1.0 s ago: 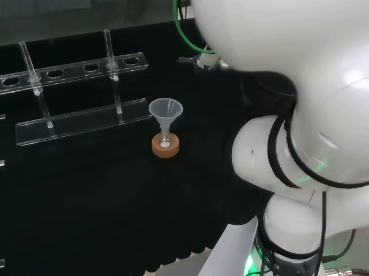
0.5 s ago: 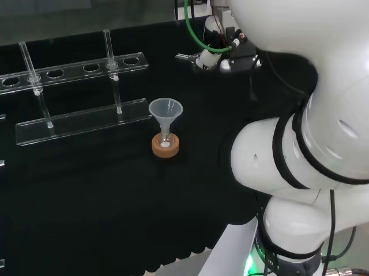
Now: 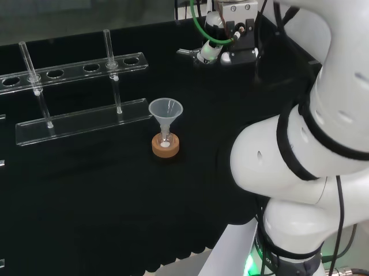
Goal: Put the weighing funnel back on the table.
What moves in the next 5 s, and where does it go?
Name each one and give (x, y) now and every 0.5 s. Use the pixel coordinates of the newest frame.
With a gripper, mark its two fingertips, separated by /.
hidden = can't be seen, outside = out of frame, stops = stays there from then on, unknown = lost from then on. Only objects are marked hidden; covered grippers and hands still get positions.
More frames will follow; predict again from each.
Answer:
clear glass weighing funnel: (197, 56) (197, 47) (199, 54) (197, 64) (194, 76) (190, 86) (186, 91) (183, 95) stops
robot gripper: (204, 59)/(206, 51) (204, 51)/(206, 43) (206, 56)/(206, 48) (203, 66)/(204, 58) (200, 77)/(200, 70) (196, 87)/(197, 80) (193, 93)/(193, 86) (190, 96)/(190, 89) stops

